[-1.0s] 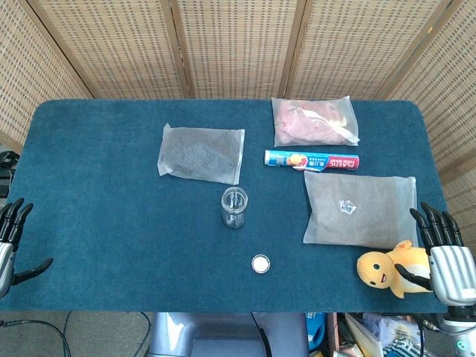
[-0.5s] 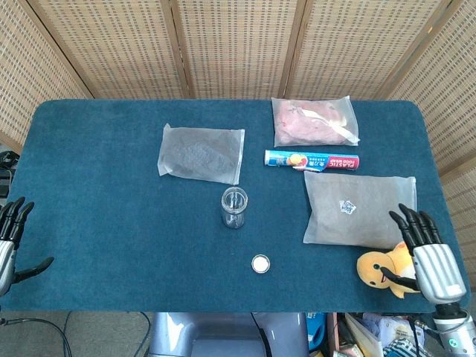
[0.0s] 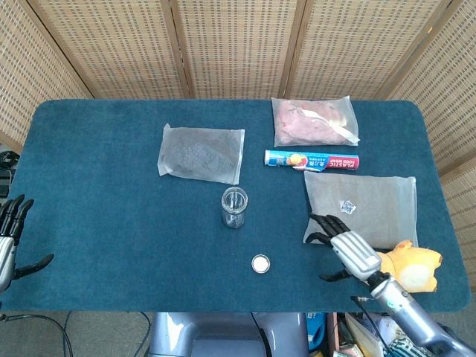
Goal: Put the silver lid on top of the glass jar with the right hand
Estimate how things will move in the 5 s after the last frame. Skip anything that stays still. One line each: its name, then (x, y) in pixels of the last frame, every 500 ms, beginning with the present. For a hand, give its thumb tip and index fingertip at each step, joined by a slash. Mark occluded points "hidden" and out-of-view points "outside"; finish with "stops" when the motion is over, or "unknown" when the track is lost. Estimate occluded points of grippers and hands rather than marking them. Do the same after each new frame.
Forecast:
silver lid: (260, 264) (260, 264) (260, 264) (260, 264) (261, 265) (263, 264) (283, 248) (322, 202) (295, 184) (265, 186) (243, 196)
left robot hand: (53, 255)/(33, 200) (51, 253)/(31, 197) (50, 251)/(28, 196) (49, 251)/(26, 195) (49, 251)/(27, 195) (50, 251)/(29, 196) (50, 251)/(28, 195) (50, 251)/(28, 195) (48, 250)/(25, 194) (44, 249)/(20, 193) (42, 249)/(18, 193)
right robot hand: (321, 277)/(306, 241) (286, 273)/(276, 251) (266, 271)/(260, 257) (264, 270)/(258, 258) (262, 269)/(257, 260) (263, 266)/(261, 259) (283, 251)/(282, 244) (324, 205)/(322, 199) (299, 187)/(297, 181) (267, 187)/(264, 181) (245, 196)/(242, 191)

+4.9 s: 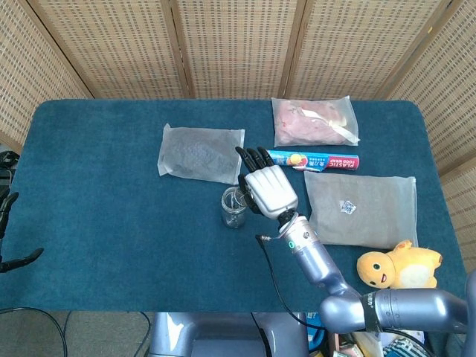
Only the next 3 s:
silver lid: (244, 196) (239, 197) (237, 198) stops
right robot hand: (246, 196)/(243, 190) (240, 197)/(237, 191) (238, 199)/(235, 193) (237, 199)/(234, 193) (238, 207)/(222, 173) (246, 208)/(226, 156) (277, 203)/(263, 144)

